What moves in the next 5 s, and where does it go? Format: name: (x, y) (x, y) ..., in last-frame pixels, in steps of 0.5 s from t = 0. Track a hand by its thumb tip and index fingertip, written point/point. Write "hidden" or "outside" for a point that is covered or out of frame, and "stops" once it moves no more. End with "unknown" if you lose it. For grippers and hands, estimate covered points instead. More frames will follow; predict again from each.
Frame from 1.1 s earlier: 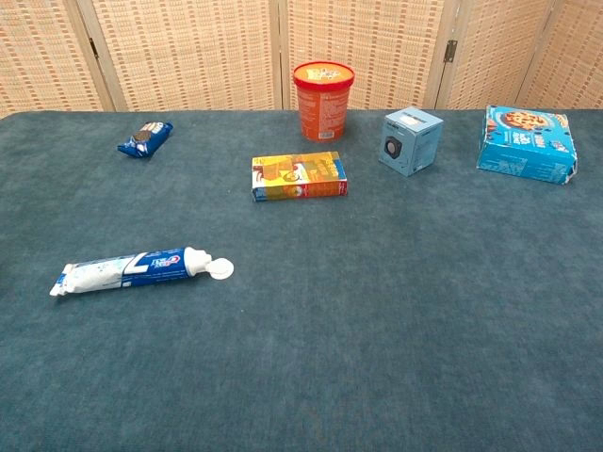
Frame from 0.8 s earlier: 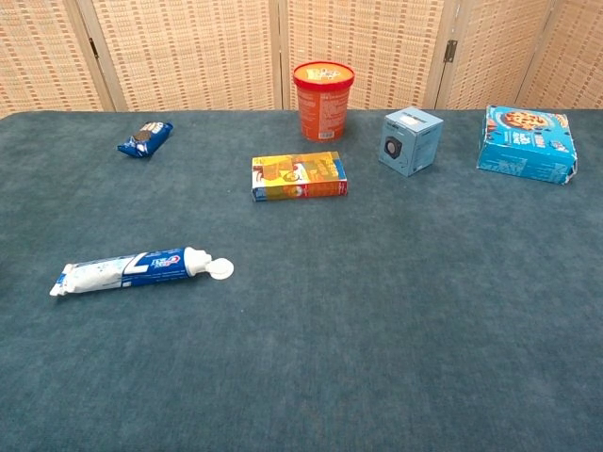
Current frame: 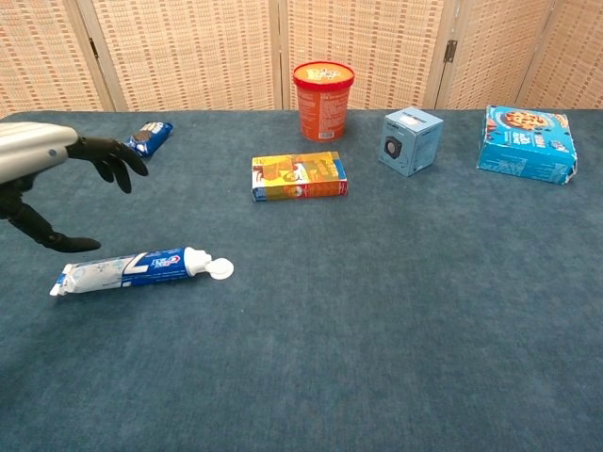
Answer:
blue and white toothpaste tube: (139, 269) (139, 269) (135, 260) (133, 257) (133, 255) (135, 245) (168, 173) (217, 129) (239, 108) (241, 95) (239, 106)
left hand: (99, 245)/(146, 173) (122, 285)/(167, 223) (106, 274)/(139, 224) (113, 273)/(140, 234) (119, 265)/(133, 240) (123, 254)/(131, 232) (150, 186)/(156, 156) (194, 146)/(205, 107) (214, 128)/(226, 84) (217, 117)/(229, 71) (215, 128)/(227, 84)
right hand: outside outside outside outside outside outside outside (513, 78)/(501, 6) (424, 82)/(422, 8) (366, 74)/(373, 4) (337, 61)/(360, 0)

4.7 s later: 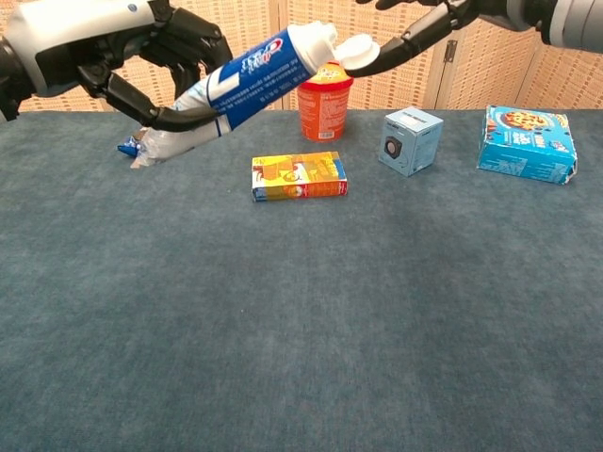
blue and white toothpaste tube: (239, 90) (239, 117) (233, 124) (223, 108) (225, 99) (229, 95) (233, 94) (233, 95) (230, 95) (220, 75) (223, 76)
left hand: (216, 113)/(227, 67) (215, 137)/(227, 96) (211, 144)/(223, 103) (203, 130)/(210, 89) (204, 122)/(210, 81) (208, 118)/(214, 76) (213, 116)/(218, 75) (212, 113)/(218, 76) (208, 110)/(213, 75) (199, 94)/(202, 58) (202, 87)/(205, 56)
right hand: (347, 70)/(358, 0) (330, 56)/(362, 0) (322, 44)/(353, 0) (313, 8)/(330, 0) (285, 0)/(300, 6) (252, 0)/(269, 11) (220, 1)/(239, 6) (182, 2)/(211, 0) (184, 0)/(214, 0) (209, 0)/(234, 0) (199, 0)/(224, 0)

